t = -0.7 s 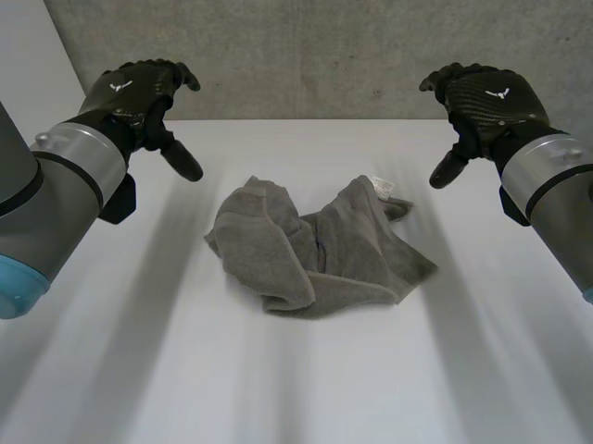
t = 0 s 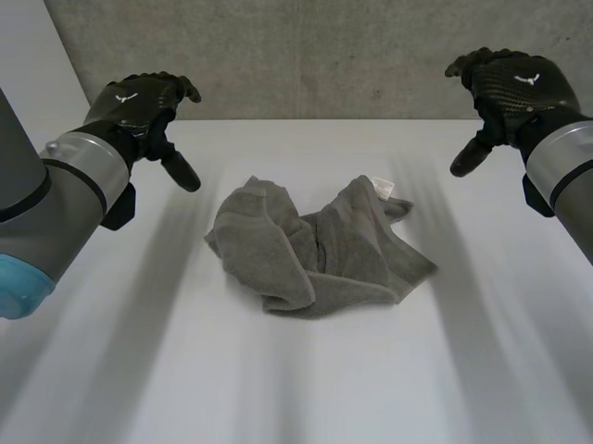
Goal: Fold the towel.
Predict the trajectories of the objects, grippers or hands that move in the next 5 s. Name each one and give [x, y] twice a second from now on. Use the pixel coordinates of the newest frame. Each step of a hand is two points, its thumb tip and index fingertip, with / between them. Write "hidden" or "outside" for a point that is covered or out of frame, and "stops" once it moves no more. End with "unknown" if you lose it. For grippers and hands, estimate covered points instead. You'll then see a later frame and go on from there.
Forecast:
gray towel: [316, 249] [318, 249] [320, 250] [307, 253] [296, 248] [306, 255] [318, 173] [318, 135] [319, 236] [329, 253] [328, 253]
left hand: [195, 187]/[197, 101] [222, 228]/[245, 161] [249, 268]/[293, 221] [242, 258]/[271, 224] [227, 229]/[243, 207] [209, 242]/[223, 225] outside outside [173, 265]/[189, 227] [170, 302]/[194, 250] [155, 286]/[176, 254]
right hand: [456, 172]/[448, 74] [419, 250]/[405, 174] [382, 327]/[363, 275] [385, 301]/[370, 268] [398, 247]/[385, 230] [425, 239]/[409, 224] outside outside [434, 255]/[412, 233] [436, 294]/[413, 273] [446, 292]/[423, 271]

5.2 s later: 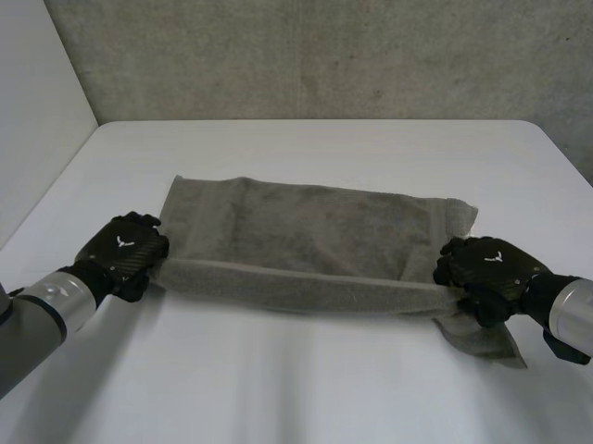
gray towel: [328, 253] [304, 265] [301, 249] [316, 263] [314, 257] [315, 249] [313, 250] [312, 250] [314, 251] [330, 254] [346, 257]
left hand: [148, 280]/[164, 255] [104, 276]/[118, 254] [100, 280]/[115, 253] [113, 260]/[128, 235] [144, 232]/[153, 212] [160, 224]/[168, 204] [151, 251]/[163, 223] [142, 279]/[158, 243] [134, 299]/[153, 255] [130, 293]/[150, 239] [126, 288]/[147, 222]
right hand: [461, 302]/[439, 280] [449, 339]/[431, 314] [500, 266]/[484, 252] [500, 244]/[482, 228] [464, 209]/[450, 196] [456, 210]/[443, 197] [466, 233]/[453, 218] [476, 257]/[462, 240] [477, 269]/[461, 250] [439, 236]/[419, 214] [401, 203]/[377, 177]

